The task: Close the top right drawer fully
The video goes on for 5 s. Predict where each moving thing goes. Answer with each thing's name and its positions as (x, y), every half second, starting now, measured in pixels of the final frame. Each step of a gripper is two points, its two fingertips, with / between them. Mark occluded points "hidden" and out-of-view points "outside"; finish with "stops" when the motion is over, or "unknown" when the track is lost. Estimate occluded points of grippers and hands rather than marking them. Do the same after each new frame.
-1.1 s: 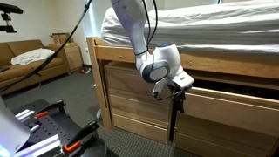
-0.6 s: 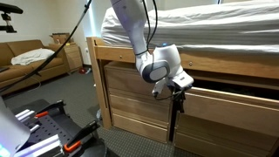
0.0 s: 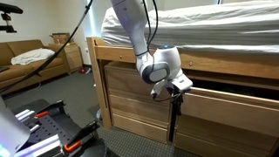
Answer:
wooden drawer: (235, 109) (233, 108) (231, 104) (229, 102) stops
gripper: (180, 114)/(181, 102) (184, 99)/(184, 88) (185, 89)/(184, 78) (182, 93)/(181, 82) (181, 98)/(181, 87) (192, 110)/(194, 97) (207, 106)/(211, 92) (202, 100)/(204, 87) (201, 95)/(200, 81) (198, 96)/(198, 82) (184, 89)/(184, 77)

